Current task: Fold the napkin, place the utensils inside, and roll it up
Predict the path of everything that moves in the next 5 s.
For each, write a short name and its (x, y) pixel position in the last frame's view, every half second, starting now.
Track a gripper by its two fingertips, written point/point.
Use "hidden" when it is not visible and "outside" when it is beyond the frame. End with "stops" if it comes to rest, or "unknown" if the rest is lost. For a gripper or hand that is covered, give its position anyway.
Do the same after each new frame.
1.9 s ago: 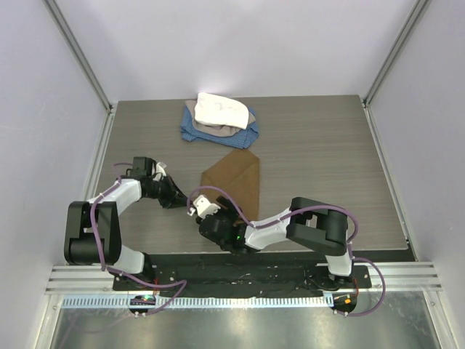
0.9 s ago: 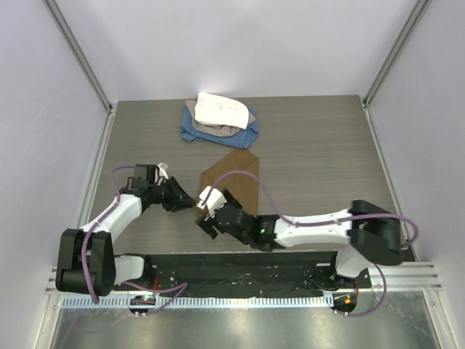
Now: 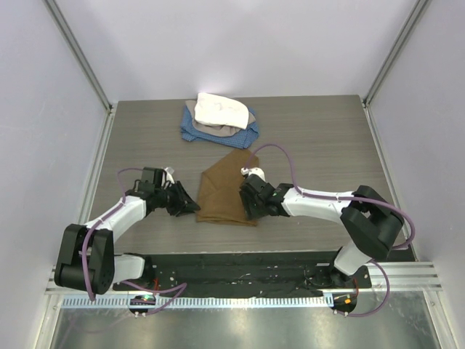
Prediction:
robot's left gripper: (196, 210)/(200, 207) (191, 213)/(200, 206) (192, 218)/(202, 210) (197, 215)/(202, 210) (202, 211)/(203, 210) (203, 206)/(204, 205) (200, 206)/(201, 205) (197, 207)/(198, 206) (196, 206)/(196, 205) (177, 206)/(190, 194) (171, 200)/(187, 192)
robot's right gripper: (248, 214)/(260, 210) (254, 215)/(259, 214) (255, 214)/(257, 214) (255, 214)/(257, 214) (251, 213)/(266, 207) (212, 220)/(228, 203) (202, 223)/(215, 206) (216, 218)/(229, 205) (224, 216)/(226, 214) (221, 215)/(222, 215) (219, 217)/(219, 217)

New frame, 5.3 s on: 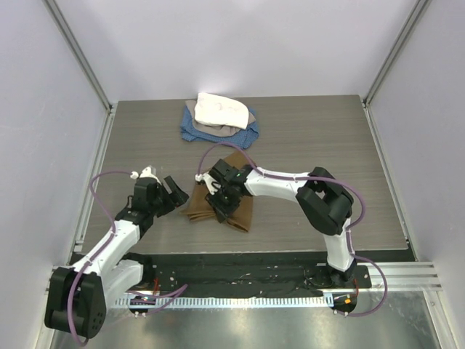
robot's left gripper: (172, 204)/(187, 195) (170, 207)/(186, 197) (171, 209)/(187, 198) (172, 209)/(188, 198) (173, 210)/(189, 200) (175, 215)/(190, 205) (179, 216)/(193, 206) (180, 216)/(194, 206) (184, 218)/(197, 208) (191, 221)/(197, 216) (197, 221)/(198, 220)
robot's right gripper: (220, 222)/(223, 218) (226, 220)/(238, 211) (239, 214)/(248, 209) (242, 215)/(244, 213) (244, 215)/(245, 215) (247, 214)/(248, 214) (251, 214)/(253, 213) (254, 214)/(255, 214) stops

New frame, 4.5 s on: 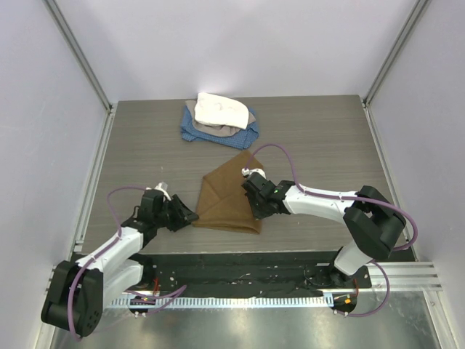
robot's left gripper: (192, 221)/(198, 216) (197, 220)/(198, 220) (199, 211)/(200, 211) (198, 210)/(199, 210) (197, 210)/(198, 210) (196, 207)/(196, 207) (193, 210)/(198, 205) (177, 206)/(190, 197) (177, 207)/(190, 200) (191, 214)/(203, 209) (199, 232)/(211, 225)
robot's right gripper: (256, 215)/(257, 215) (255, 215)/(259, 214) (229, 208)/(244, 196) (204, 226)/(217, 209) (204, 222)/(215, 207) (222, 221)/(232, 208) (225, 220)/(225, 219) (218, 223)/(219, 223) stops

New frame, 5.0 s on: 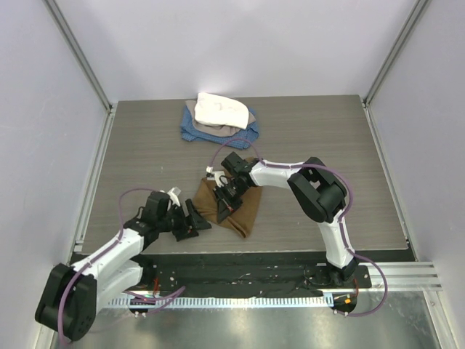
brown cloth napkin: (231, 198) (231, 198) (231, 198) (231, 198) (232, 198) (232, 198) (232, 194) (228, 190) stops
robot's left gripper: (198, 233)/(210, 225) (206, 210)/(216, 203) (195, 202)/(206, 194) (183, 203)/(197, 198) (184, 210)/(196, 205) (187, 205)/(197, 201) (194, 203)/(195, 202) (195, 201)/(195, 201) (195, 202)/(195, 202) (195, 203)/(195, 202) (192, 204)/(192, 204)
robot's right gripper: (219, 222)/(220, 222) (219, 222)/(220, 222) (219, 222)/(220, 222) (219, 221)/(219, 221) (219, 222)/(219, 222) (219, 221)/(219, 221) (217, 218)/(221, 218) (232, 206)/(243, 197) (240, 216)/(248, 207) (242, 213)/(243, 213) (241, 215)/(241, 215)

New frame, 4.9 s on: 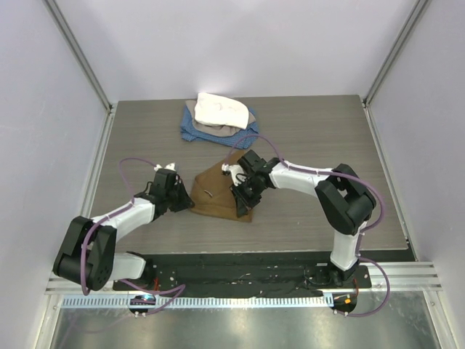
robot's right gripper: (239, 215)/(240, 214) (239, 211)/(244, 209) (231, 206)/(238, 199) (238, 215)/(244, 211) (243, 213)/(249, 210) (237, 203)/(246, 199) (206, 180)/(214, 176) (198, 188)/(205, 185) (195, 194)/(202, 191) (194, 200)/(201, 196) (194, 201)/(203, 195)

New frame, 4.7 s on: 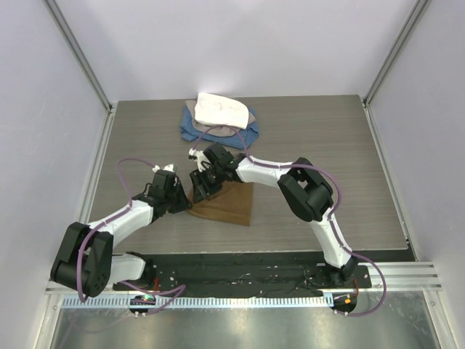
brown cloth napkin: (225, 193) (223, 192) (222, 191) (221, 191) (221, 192) (219, 192) (211, 200) (211, 200) (215, 196) stops
robot's left gripper: (190, 205)/(190, 205) (188, 203)/(189, 203) (185, 205)/(185, 205) (184, 205)/(184, 205) (184, 205)/(184, 205) (182, 206)/(186, 204) (162, 204)/(178, 195) (155, 209)/(171, 199) (165, 209)/(179, 201) (172, 207)/(185, 201) (175, 204)/(185, 199)
robot's right gripper: (194, 203)/(201, 198) (199, 193)/(209, 184) (198, 216)/(207, 201) (199, 224)/(205, 211) (201, 216)/(205, 206) (200, 215)/(200, 213) (192, 223)/(193, 222) (202, 220)/(203, 219) (201, 214)/(201, 213) stops

